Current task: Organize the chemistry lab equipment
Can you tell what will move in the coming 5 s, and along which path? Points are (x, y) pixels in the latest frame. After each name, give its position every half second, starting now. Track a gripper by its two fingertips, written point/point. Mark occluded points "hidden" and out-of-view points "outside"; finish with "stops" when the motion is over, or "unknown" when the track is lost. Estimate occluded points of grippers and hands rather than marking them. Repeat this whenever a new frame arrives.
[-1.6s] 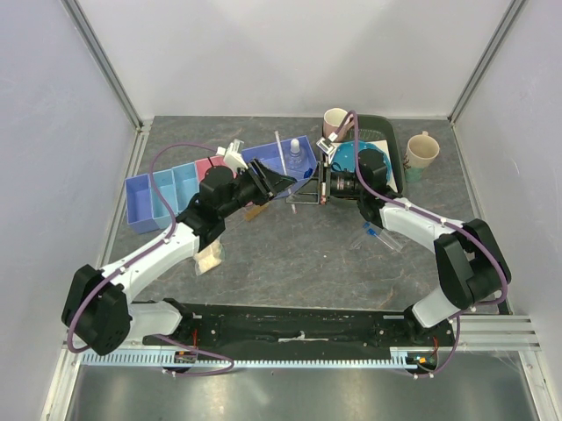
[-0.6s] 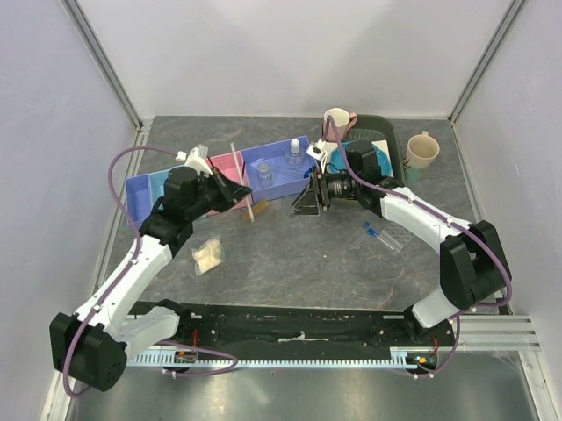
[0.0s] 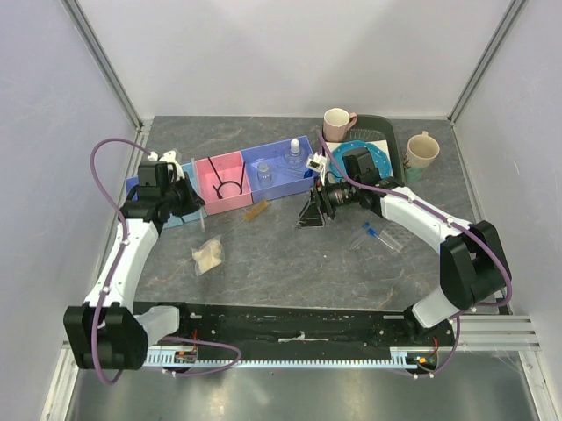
clear plastic pipette: (198, 195) (190, 196) stops
small clear bag with cream contents: (208, 256) (208, 256) (208, 256) (208, 256) (208, 256) (208, 256) (208, 256) (208, 256) (209, 256) (195, 231) (176, 202)
robot's left gripper: (202, 203)/(202, 203) (189, 203)/(189, 203) (189, 200)/(190, 200) (183, 201)/(195, 198) (184, 184)/(201, 179) (242, 218)/(256, 222) (232, 225)/(247, 227) (212, 248)/(228, 243) (211, 259)/(211, 259) (215, 239)/(215, 239) (175, 203)/(175, 203)

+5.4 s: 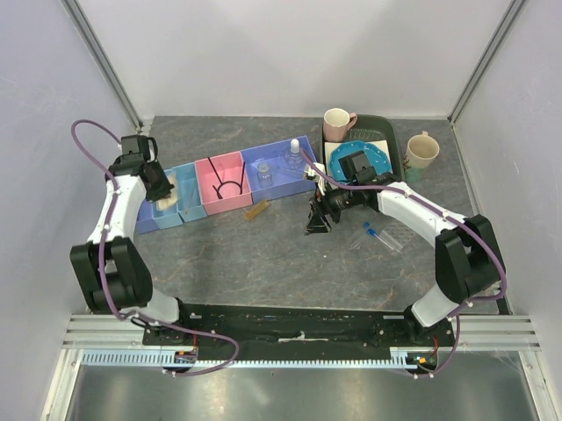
tan test tube brush: (249, 216) (249, 216) (249, 216) (249, 216) (249, 216) hidden hidden hidden (261, 221) (264, 228) (268, 221)
robot's left gripper: (168, 195)/(168, 195) (166, 198)/(171, 196) (152, 182)/(167, 174) (196, 189)/(215, 187) (241, 217)/(258, 223) (247, 221)/(263, 230) (247, 211)/(261, 220) (251, 212)/(260, 218) (259, 222)/(259, 222) (265, 230)/(265, 230) (273, 220)/(273, 220)
robot's right gripper: (304, 232)/(309, 218) (304, 232)/(308, 217) (304, 232)/(308, 217) (301, 233)/(305, 218) (300, 232)/(304, 216) (300, 232)/(304, 216) (301, 232)/(304, 216) (301, 233)/(305, 217) (301, 233)/(305, 217) (295, 231)/(299, 216) (273, 206)/(277, 203)

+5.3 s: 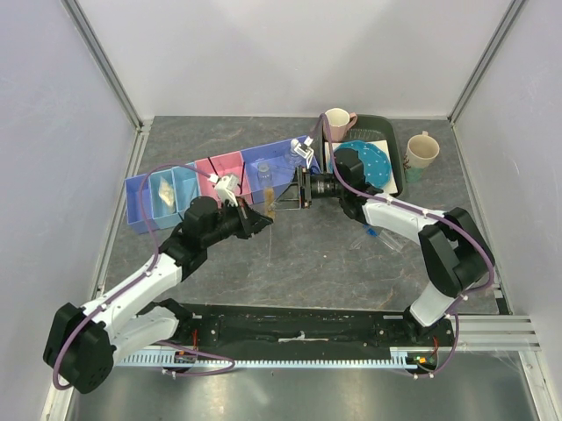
tan test tube brush: (270, 218) (195, 191) hidden (141, 202) stops
robot's left gripper: (271, 219)/(271, 219) (196, 194)/(196, 194) (156, 191)/(156, 191) (142, 201)/(142, 201) (140, 202)/(144, 201) (134, 200)/(142, 197) (135, 198)/(143, 195) (128, 175)/(153, 165) (151, 165)/(175, 156) (180, 161)/(193, 152) (262, 201)/(280, 204)
robot's right gripper: (269, 208)/(272, 207) (272, 215)/(278, 207) (275, 221)/(282, 208) (278, 223)/(285, 209) (280, 223)/(287, 208) (283, 224)/(290, 208) (288, 222)/(295, 204) (303, 210)/(311, 188) (339, 217)/(350, 195) (364, 250)/(376, 230) (371, 246)/(379, 236)

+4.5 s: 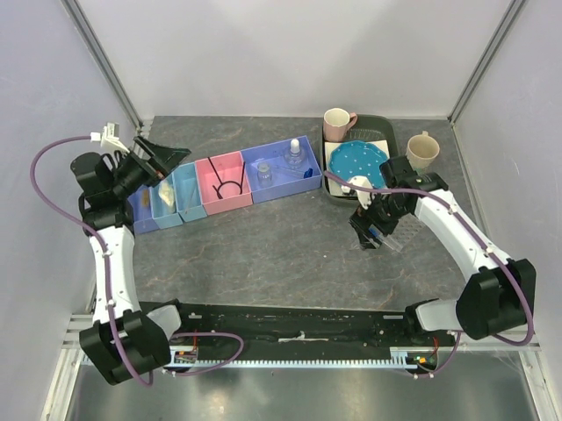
blue-capped test tube: (385, 241) (385, 241) (385, 241) (384, 242) (381, 244) (380, 247) (364, 232) (338, 204) (328, 184) (326, 182) (317, 189)
robot's left gripper: (177, 161)/(189, 151) (260, 196)/(277, 198) (261, 212)/(280, 213) (263, 212)/(281, 214) (266, 214)/(284, 214) (275, 214)/(290, 212) (293, 215)/(306, 213) (322, 204)/(335, 205) (325, 196)/(338, 195) (331, 194)/(334, 194) (321, 203)/(323, 204)
robot's right gripper: (362, 247)/(375, 227) (371, 245)/(379, 235) (375, 248)/(382, 240) (378, 247)/(386, 240) (378, 245)/(382, 241) (379, 245)/(380, 243) (367, 233)/(369, 232) (335, 201)/(336, 201) (325, 184)/(326, 184) stops

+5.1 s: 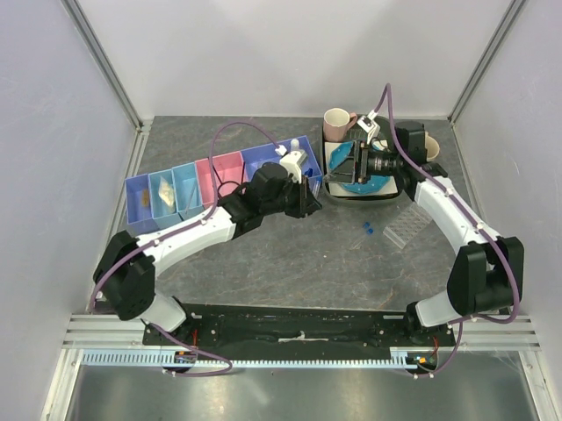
blue-capped test tube: (316, 190) (312, 201) (311, 204) (311, 204) (312, 203) (341, 204) (384, 213) hidden hidden hidden hidden
robot's left gripper: (318, 205)/(321, 206) (313, 215)/(315, 217) (313, 217)/(315, 219) (313, 219)/(315, 220) (299, 213)/(319, 224) (275, 210)/(298, 221) (270, 220)/(293, 231) (273, 223)/(295, 234) stops
robot's right gripper: (324, 179)/(330, 178) (314, 196)/(320, 191) (309, 202)/(313, 198) (308, 199)/(309, 199) (309, 194)/(310, 193) (336, 185)/(337, 184) (383, 207)/(386, 206) (402, 214)/(405, 213) (402, 211)/(404, 210) (399, 219)/(402, 217) (399, 221)/(405, 218)

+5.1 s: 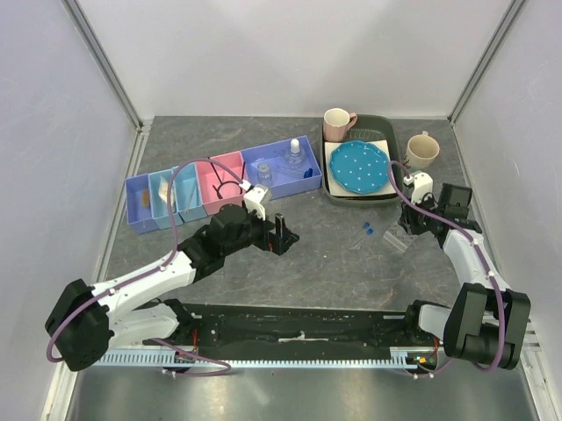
robot's left gripper: (276, 225)/(298, 236) (285, 227)/(305, 238) (329, 224)/(344, 232) (342, 237)/(353, 242) (339, 236)/(349, 240) (340, 236)/(350, 241) (342, 235)/(352, 240) (344, 235)/(354, 240) (344, 231)/(353, 235) (344, 227)/(352, 231) (341, 227)/(342, 228)
robot's right gripper: (399, 221)/(406, 218) (394, 217)/(408, 209) (378, 210)/(395, 199) (376, 206)/(393, 197) (374, 208)/(392, 200) (374, 209)/(392, 201) (374, 210)/(392, 201) (378, 209)/(397, 201) (384, 208)/(405, 202) stops

